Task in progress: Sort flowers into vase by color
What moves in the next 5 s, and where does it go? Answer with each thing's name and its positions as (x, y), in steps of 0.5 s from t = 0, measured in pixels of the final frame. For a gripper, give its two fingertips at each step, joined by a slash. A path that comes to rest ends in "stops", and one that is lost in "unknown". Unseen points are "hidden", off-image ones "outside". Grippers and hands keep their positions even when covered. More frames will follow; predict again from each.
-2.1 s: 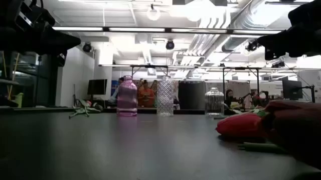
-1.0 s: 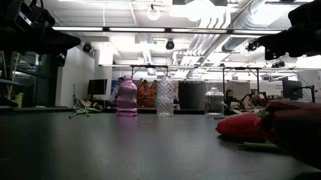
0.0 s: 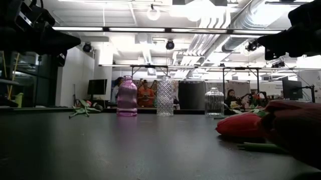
robot's right gripper: (258, 42)/(258, 42) (258, 42)/(258, 42) (258, 42)/(258, 42) (258, 42)/(258, 42) (258, 42)/(258, 42) (258, 42)/(258, 42) (257, 16)/(257, 16) (250, 15)/(250, 15) (248, 70)/(248, 70) (247, 98)/(255, 100) (245, 111)/(252, 113)

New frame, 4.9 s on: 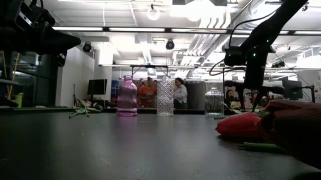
red tulip: (253, 112) (253, 112) (252, 110) (213, 46) (178, 24) (165, 35) (165, 42) (165, 58) (166, 70) stops
robot's right gripper: (244, 109)/(252, 111) (248, 112)/(253, 113) (248, 109)/(248, 109) (208, 39)/(208, 39) (170, 9)/(170, 9) (165, 29)/(165, 29) (164, 35)/(164, 35) (164, 44)/(164, 45) (175, 46)/(180, 53) (222, 27)/(223, 49) outside

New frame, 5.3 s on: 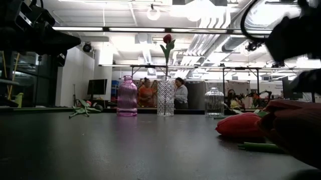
red tulip: (258, 125) (257, 124) (227, 79) (180, 26) (168, 24) (167, 29) (168, 33) (164, 51) (159, 64) stops
robot's left gripper: (80, 44)/(80, 44) (80, 44)/(80, 44) (80, 44)/(80, 44) (80, 44)/(80, 44) (80, 44)/(80, 44) (80, 44)/(80, 44) (80, 44)/(80, 44) (80, 44)/(80, 44) (80, 44)/(80, 44) (80, 15)/(80, 15) (88, 15)/(87, 15)
robot's right gripper: outside outside (297, 80)/(297, 80) (168, 28)/(168, 28) (164, 20)/(164, 20) (167, 22)/(167, 22) (167, 29)/(167, 29) (166, 27)/(168, 30) (166, 30)/(173, 36) (191, 23)/(196, 31) (194, 26)/(200, 34)

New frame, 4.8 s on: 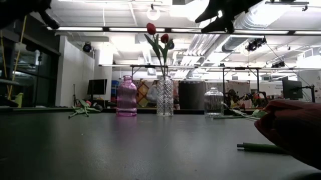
red tulip: (86, 107) (86, 107) (86, 107) (86, 108) (87, 102) (98, 69) (118, 49) (144, 37) (171, 26) (168, 28) (167, 32)
robot's left gripper: outside (105, 43)/(108, 39) (81, 96)/(89, 94) (82, 108)/(90, 107) (84, 109)/(88, 109) (95, 82)/(95, 82) outside outside (175, 15)/(175, 15) (170, 17)/(170, 17) (169, 22)/(169, 22)
robot's right gripper: (196, 23)/(201, 31) (191, 31)/(197, 39) (191, 35)/(197, 43) (190, 38)/(197, 46) (190, 41)/(197, 49) (190, 41)/(197, 49) (181, 22)/(187, 31) outside/(190, 10) outside outside outside

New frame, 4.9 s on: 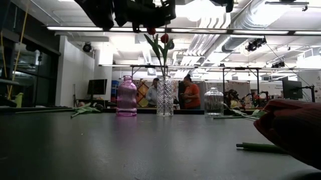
red tulip: (167, 31) (168, 36) (169, 39) (171, 60) (172, 67) stops
dark tulip: (241, 113) (241, 113) (241, 113) (241, 113) (241, 113) (241, 113) (241, 113) (241, 113) (234, 70) (202, 49) (170, 28)
robot's left gripper: (169, 22)/(169, 22) (172, 27)/(172, 27) (171, 29)/(172, 28) (172, 34)/(177, 32) (161, 7)/(167, 2) outside outside outside outside outside outside
robot's right gripper: outside outside outside outside outside/(204, 3) (235, 81)/(249, 86) (233, 105)/(248, 109) (238, 114)/(244, 115) (229, 71)/(229, 71) (210, 12)/(210, 12) outside

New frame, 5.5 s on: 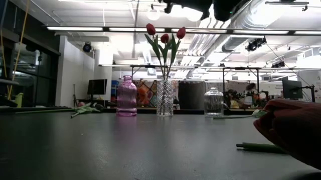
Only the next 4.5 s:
dark tulip: (138, 7) (133, 15) (130, 24) (129, 32) (129, 42) (122, 57) (118, 57) stops
robot's left gripper: outside outside outside outside outside outside outside outside (83, 56)/(89, 57) (71, 93)/(78, 94)
robot's right gripper: outside (130, 2)/(130, 2) (131, 6)/(131, 6) (129, 14)/(129, 14) (127, 21)/(129, 23) (125, 19)/(132, 26) outside outside outside outside

